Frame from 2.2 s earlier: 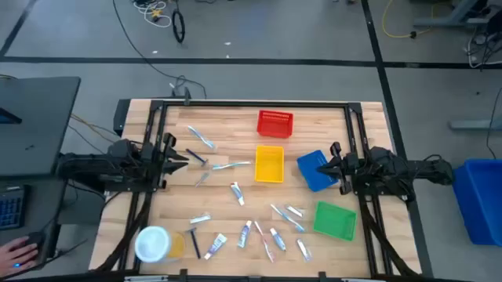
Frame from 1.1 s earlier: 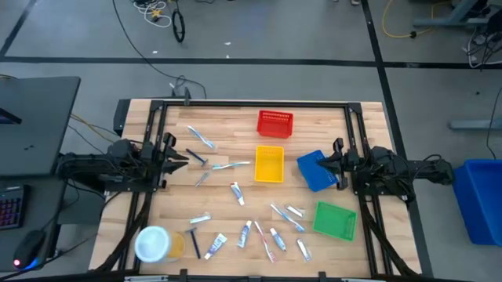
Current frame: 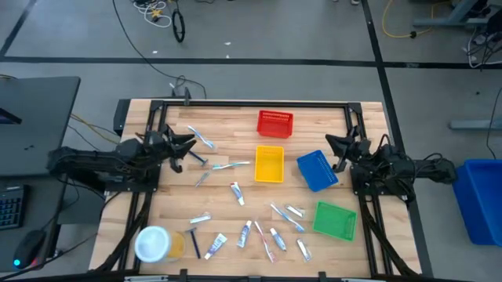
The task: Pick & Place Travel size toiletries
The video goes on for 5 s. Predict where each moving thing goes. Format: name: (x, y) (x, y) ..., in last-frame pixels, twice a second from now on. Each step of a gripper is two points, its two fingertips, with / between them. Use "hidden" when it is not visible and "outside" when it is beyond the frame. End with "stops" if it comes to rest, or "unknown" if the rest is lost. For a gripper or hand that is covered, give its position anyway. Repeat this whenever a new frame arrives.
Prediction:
wrapped blue and white toothbrush: (202, 138) (202, 138) (202, 138) (202, 138) (202, 138) (202, 140) (200, 143) (217, 131) (238, 124) (260, 120) (282, 115)
robot's left gripper: (196, 135)/(198, 139) (203, 127)/(209, 136) (204, 128)/(208, 136) (205, 133)/(208, 142) (203, 135)/(205, 144) (203, 140)/(204, 145) (206, 144)/(206, 144) (226, 128)/(226, 128) (253, 115)/(253, 116) (278, 117)/(278, 118) (283, 114)/(283, 115)
robot's right gripper: (325, 136)/(325, 136) (316, 140)/(318, 136) (295, 141)/(297, 135) (275, 144)/(277, 138) (268, 134)/(271, 128) (268, 129)/(272, 122) (269, 128)/(272, 122) (269, 129)/(272, 123) (270, 133)/(274, 127) (284, 143)/(287, 138) (288, 147)/(292, 143)

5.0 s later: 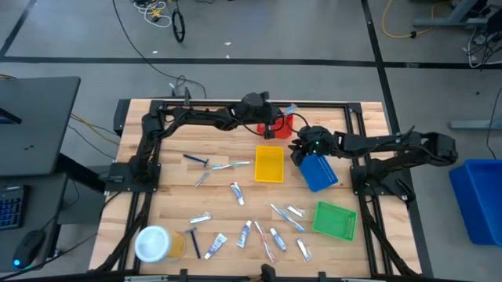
wrapped blue and white toothbrush: (282, 115) (278, 119) (275, 123) stops
robot's left gripper: (283, 114)/(283, 115) (276, 117)/(277, 118) (277, 116)/(278, 123) (270, 118)/(272, 125) (238, 116)/(241, 122) (226, 134)/(229, 139) (225, 145)/(227, 151) stops
robot's right gripper: (288, 147)/(292, 143) (288, 149)/(292, 145) (287, 147)/(290, 143) (289, 138)/(293, 133) (284, 142)/(289, 136) (282, 152)/(285, 146) (276, 175)/(277, 168) (275, 193)/(276, 185) (287, 212)/(289, 205) stops

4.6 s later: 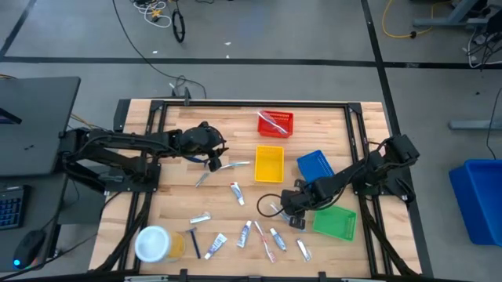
robot's right gripper: (290, 211)/(291, 206) (288, 210)/(288, 207) (298, 178)/(299, 175) (313, 170)/(315, 168) (307, 173)/(311, 167) (282, 187)/(284, 180) (277, 230)/(277, 222) (277, 242)/(279, 232) (275, 241)/(277, 232) (278, 236)/(278, 231) (276, 233)/(276, 229)

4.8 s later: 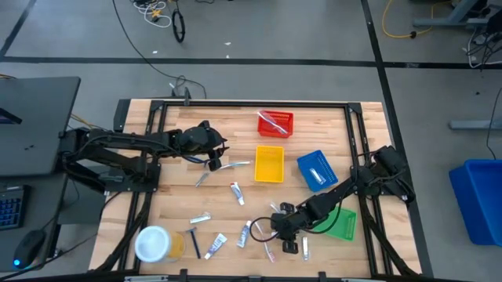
small toothpaste tube: (278, 238) hidden hidden hidden hidden hidden hidden (334, 226) stops
robot's left gripper: (227, 141)/(229, 147) (227, 141)/(229, 147) (227, 141)/(229, 147) (227, 141)/(229, 147) (227, 141)/(229, 147) (229, 139)/(231, 145) (229, 139)/(231, 145) (230, 140)/(232, 146) (230, 141)/(232, 146) (231, 146)/(232, 151) (222, 153)/(223, 159)
robot's right gripper: (277, 236)/(277, 231) (274, 226)/(274, 221) (310, 214)/(311, 210) (327, 224)/(329, 220) (327, 219)/(329, 216) (328, 223)/(331, 217) (325, 232)/(328, 227) (296, 223)/(296, 216) (291, 217)/(291, 210) (283, 192)/(285, 180) (275, 164)/(278, 154)

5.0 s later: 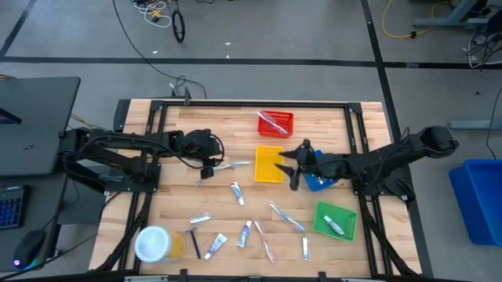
dark blue razor: (196, 159) hidden hidden hidden hidden (253, 145) (259, 150) (267, 159) (264, 166) stops
robot's left gripper: (222, 153)/(223, 159) (203, 153)/(204, 158) (197, 155)/(198, 164) (196, 160)/(196, 164) (204, 152)/(205, 153) (248, 143)/(248, 144) (265, 149)/(265, 150) (268, 158)/(269, 160) (266, 159)/(268, 163) (259, 168)/(259, 172) (238, 200)/(235, 206)
robot's right gripper: (275, 164)/(278, 154) (272, 166)/(274, 158) (272, 166)/(274, 158) (272, 166)/(274, 157) (272, 165)/(274, 158) (272, 166)/(274, 158) (282, 168)/(284, 161) (286, 160)/(288, 153) stops

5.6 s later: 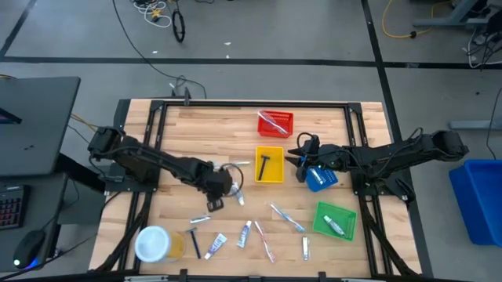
slim silver nail clipper: hidden (202, 179) (202, 179) (202, 179) (202, 179) hidden hidden hidden (251, 164) (253, 163) (255, 163)
robot's left gripper: (217, 187)/(219, 193) (208, 178)/(210, 183) (204, 170)/(207, 175) (202, 171)/(206, 176) (202, 176)/(205, 180) (201, 178)/(203, 181) (207, 176)/(209, 178) (232, 169)/(233, 171) (248, 168)/(248, 170) (250, 167)/(251, 170) (256, 165)/(256, 167)
robot's right gripper: (285, 157)/(288, 152) (285, 157)/(288, 151) (285, 157)/(288, 152) (285, 157)/(289, 150) (283, 160)/(288, 151) (282, 159)/(287, 150) (282, 159)/(286, 150) (282, 159)/(286, 150) (271, 163)/(273, 153) (266, 165)/(267, 152) (263, 166)/(264, 153)

